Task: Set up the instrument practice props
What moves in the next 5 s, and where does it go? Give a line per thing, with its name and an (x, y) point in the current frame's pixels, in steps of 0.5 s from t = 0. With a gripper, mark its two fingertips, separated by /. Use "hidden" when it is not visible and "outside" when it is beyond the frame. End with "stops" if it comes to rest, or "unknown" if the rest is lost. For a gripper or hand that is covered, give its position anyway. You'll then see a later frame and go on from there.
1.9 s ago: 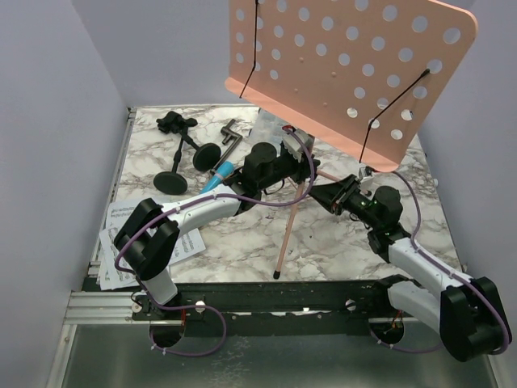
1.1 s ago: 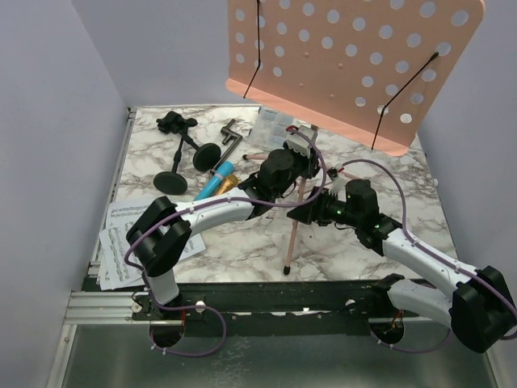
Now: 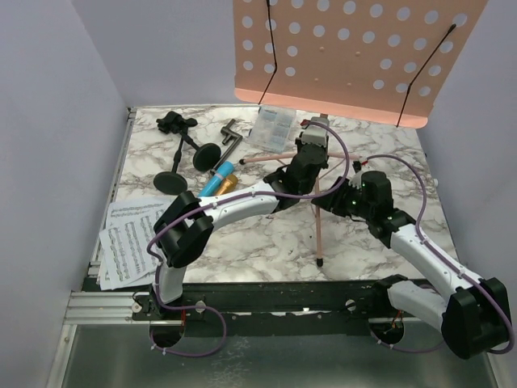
sheet music page: (152, 241) (152, 241) (152, 241) (152, 241) (152, 241) (152, 241) (152, 241) (154, 241) (171, 240) (217, 239) (251, 256)
robot's left gripper: (316, 143)/(322, 144) (317, 145)/(324, 145) (316, 146)/(336, 146) (289, 174)/(319, 177) (241, 207)/(270, 210) (171, 215)/(195, 198) (162, 198)/(186, 182) (166, 199)/(193, 191) (169, 195)/(197, 188) (209, 187)/(230, 194) (240, 202)/(247, 221)
robot's right gripper: (316, 201)/(323, 203) (320, 201)/(330, 205) (321, 201)/(335, 204) (322, 195)/(341, 199) (325, 194)/(343, 196) (261, 238)/(281, 232) (203, 236)/(219, 236) (197, 245)/(205, 246) (213, 243)/(213, 243) (261, 244)/(261, 244) (278, 267)/(278, 267)

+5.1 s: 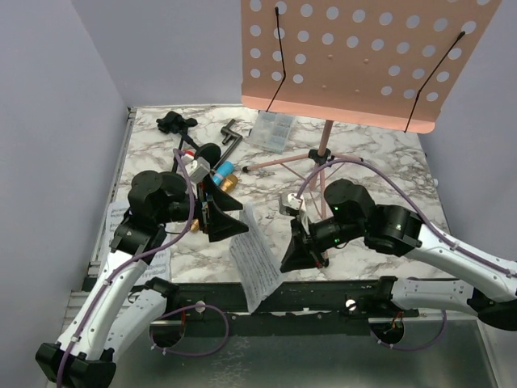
sheet music page: (256, 259) (275, 267) (282, 256) (261, 230) (239, 220) (231, 223) (231, 220) (226, 209) (220, 199) stops
robot's left gripper: (243, 206)/(248, 227) (253, 210)/(254, 227) (270, 211)/(269, 226) (240, 194)/(251, 212) (220, 185)/(238, 190) (210, 197)/(235, 187) (209, 202)/(221, 197) (213, 195)/(214, 194) (205, 181)/(205, 181) stops
robot's right gripper: (281, 269)/(281, 269) (293, 273)/(293, 273) (292, 270)/(292, 270) (264, 210)/(264, 209) (241, 218)/(241, 218) (234, 230)/(234, 230) (238, 225)/(238, 225) (231, 230)/(241, 206) (237, 245)/(249, 218) (225, 238)/(241, 208) (218, 222)/(242, 204)

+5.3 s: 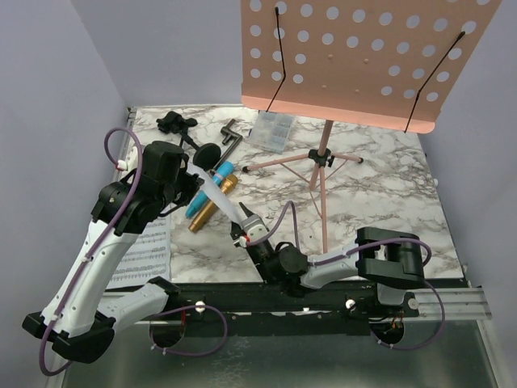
sheet music page: (220, 198) (239, 179) (257, 146) (270, 95) (318, 68) (349, 51) (343, 43) (335, 39) (333, 39) (326, 41) (317, 43)
robot's left gripper: (201, 181)/(201, 181) (180, 185)/(199, 160) (153, 141)/(180, 137) (160, 113)/(189, 117) (237, 111)/(259, 123) (255, 81)/(270, 91) (271, 68)/(281, 73) (276, 59)/(283, 61) (282, 58)/(288, 58) (285, 55)/(286, 55) (286, 55)/(286, 55)
robot's right gripper: (229, 208)/(237, 203) (241, 189)/(242, 189) (276, 134)/(276, 134) (289, 103)/(289, 103) (324, 73)/(324, 73) (391, 35)/(392, 35) (375, 31)/(375, 31) (367, 29)/(368, 28) (364, 29)/(364, 29) (366, 27)/(366, 27) (359, 23)/(359, 23)

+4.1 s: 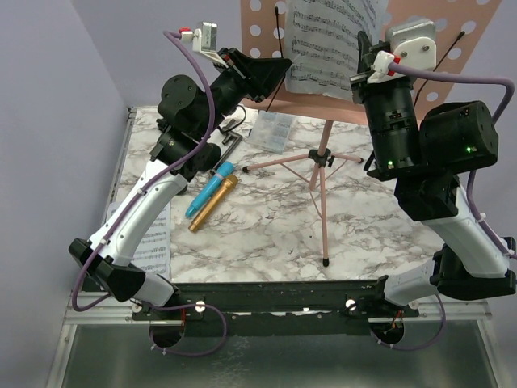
sheet music page: (333, 39) (324, 41) (315, 44) (306, 45) (302, 46) (297, 48) stops
robot's left gripper: (283, 58)/(288, 58) (286, 55)/(286, 55) (287, 56)/(287, 56) (286, 60)/(286, 60) (286, 60)/(286, 60) (279, 60)/(286, 64) (245, 84)/(267, 95) (200, 175)/(226, 170) (164, 196)/(190, 178) (153, 220)/(175, 199) (133, 235)/(142, 208)
robot's right gripper: (365, 28)/(365, 28) (365, 27)/(366, 26) (356, 22)/(356, 22) (342, 18)/(342, 18) (320, 20)/(320, 20) (314, 27)/(318, 25) (309, 53)/(349, 38) (274, 187)/(289, 154) (249, 230)/(252, 204) (236, 233)/(246, 222) (230, 231)/(241, 220)

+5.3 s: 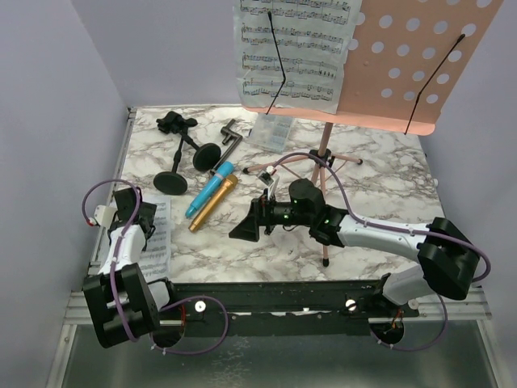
sheet music page: (137, 242) (152, 244) (166, 246) (172, 247) (174, 248) (173, 248) (174, 248) (185, 251) (204, 257) (225, 268) (227, 266)
gold microphone: (213, 203) (216, 203) (220, 202) (221, 202) stops
robot's left gripper: (143, 239)/(150, 213) (162, 235)/(165, 208) (179, 243)/(181, 216) (179, 245)/(182, 218) (187, 248)/(189, 221) (190, 250)/(191, 222) (191, 249)/(192, 221) (165, 198)/(176, 173) (180, 210)/(193, 188) (201, 216)/(209, 194) (213, 230)/(222, 208)
robot's right gripper: (230, 235)/(240, 224) (227, 237)/(238, 229) (218, 249)/(231, 250) (217, 250)/(229, 251) (213, 254)/(222, 254) (212, 259)/(218, 258) (215, 264)/(215, 264) (212, 251)/(212, 251) (254, 264)/(254, 264) (282, 265)/(282, 265) (243, 257)/(258, 250)

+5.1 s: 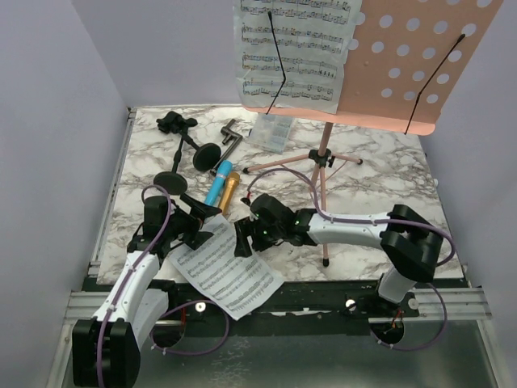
sheet music page: (227, 266) (227, 266) (224, 268) (237, 242) (255, 200) (274, 151) (277, 156) (279, 158) (279, 120) (299, 88) (327, 80)
robot's left gripper: (212, 232)/(221, 210) (209, 231)/(218, 209) (208, 224)/(219, 205) (205, 194)/(218, 180) (194, 152)/(210, 146) (203, 150)/(216, 152) (239, 153)/(237, 165) (248, 161)/(247, 163) (249, 130)/(249, 130) (260, 94)/(260, 94) (289, 87)/(289, 87)
robot's right gripper: (236, 253)/(253, 245) (228, 241)/(241, 235) (227, 243)/(228, 243) (234, 219)/(234, 219) (265, 188)/(265, 188) (295, 147)/(296, 147) (313, 153)/(313, 153) (327, 150)/(327, 150) (344, 111)/(365, 100) (422, 81)/(457, 80) (428, 63)/(471, 70)

